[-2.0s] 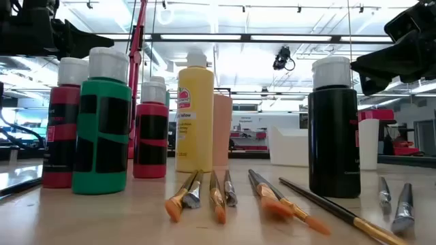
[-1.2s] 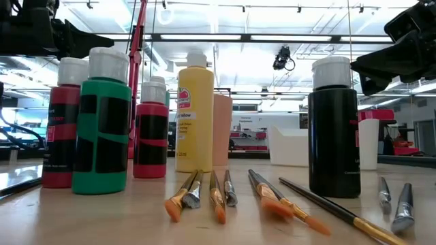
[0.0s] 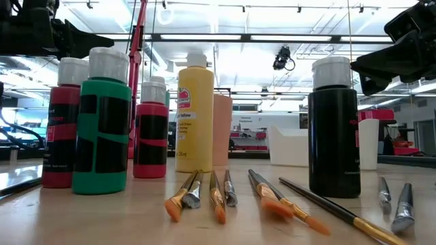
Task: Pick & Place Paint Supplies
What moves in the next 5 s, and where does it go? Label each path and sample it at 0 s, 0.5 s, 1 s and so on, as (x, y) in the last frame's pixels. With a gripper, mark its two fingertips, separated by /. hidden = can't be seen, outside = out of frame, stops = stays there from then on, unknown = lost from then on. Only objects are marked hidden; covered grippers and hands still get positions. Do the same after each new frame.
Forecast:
robot's right gripper: (356, 63)/(350, 67) (356, 63)/(350, 67) (356, 63)/(350, 67) (356, 63)/(350, 67) (356, 63)/(350, 67) (356, 61)/(350, 66) (347, 25)/(343, 30) (367, 9)/(358, 15) outside outside outside

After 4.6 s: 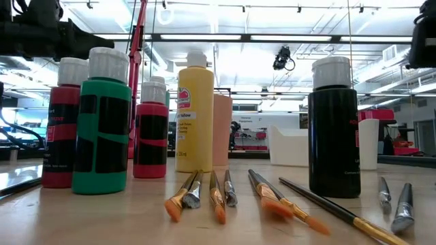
teal paint bottle: hidden hidden hidden hidden hidden hidden hidden hidden (396, 64) (309, 78) (305, 101)
robot's right gripper: outside outside outside outside outside outside outside outside (386, 22)/(364, 29) (304, 51)/(305, 54) (292, 86)/(295, 89)

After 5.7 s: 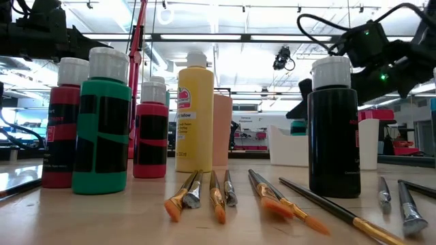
blue paint bottle: (435, 128) (435, 128) (435, 128) (435, 128) (435, 128) (435, 128) (435, 128) (434, 129) (431, 129) (425, 129) (421, 128)
small brush with silver ferrule: (384, 195) (384, 195) (384, 195) (384, 195) (384, 195) (384, 195) (384, 195) (383, 195) (381, 195) (376, 195) (373, 195)
wide brush with silver ferrule: (410, 209) (410, 209) (410, 209) (410, 209) (410, 209) (410, 209) (410, 209) (410, 206) (411, 201) (407, 200) (404, 199)
dark-handled paintbrush: (422, 190) (422, 190) (422, 190) (422, 190) (422, 190) (422, 190) (422, 190) (417, 192) (411, 194) (408, 194) (406, 193)
robot's right gripper: (286, 117)/(291, 119) (281, 127)/(287, 127) (273, 113)/(281, 113) (268, 74)/(272, 78) (332, 8)/(306, 23) outside outside/(430, 27) outside/(434, 52) outside/(406, 38) outside/(387, 72) outside/(394, 77)

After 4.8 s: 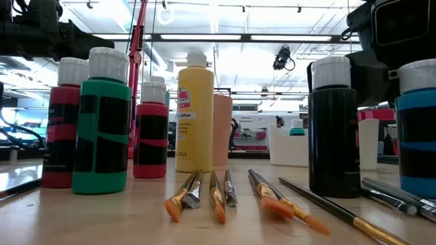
blue paint bottle: (422, 129) (420, 127) (345, 58) (289, 89) (290, 123) (288, 135) (290, 138) stops
robot's left gripper: (113, 46)/(113, 46) (113, 46)/(113, 46) (113, 46)/(113, 46) (113, 46)/(113, 46) (113, 46)/(113, 46) (113, 46)/(113, 46) (113, 46)/(113, 46) (113, 46)/(113, 46) (113, 42)/(113, 41) (106, 13)/(103, 7) outside
robot's right gripper: outside/(386, 76) outside/(395, 74) outside/(322, 7) (282, 81)/(284, 81) (276, 111)/(280, 111) (275, 124)/(279, 123) (269, 117)/(275, 114) (259, 85)/(261, 87) (274, 51)/(263, 67) outside outside/(276, 13)

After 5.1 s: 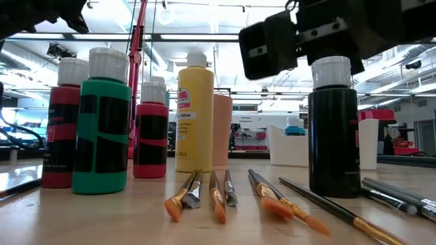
black paint bottle: (334, 128) (334, 128) (332, 127) (329, 112) (329, 82) (330, 52) (322, 65) (308, 109) (302, 122) (296, 134) (289, 138)
robot's right gripper: (338, 1)/(276, 25) (370, 34)/(299, 54) (361, 63)/(309, 72) (329, 14)/(292, 23) outside outside/(306, 2) (296, 52)/(290, 52) (296, 85)/(297, 86) (289, 100)/(291, 100) (280, 116)/(283, 115) (275, 115)/(279, 115)

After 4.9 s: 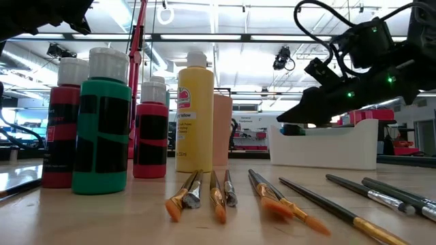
robot's right gripper: (277, 119)/(280, 118) (275, 115)/(279, 115) (267, 80)/(270, 82) (291, 20)/(277, 33) outside outside outside outside outside outside outside

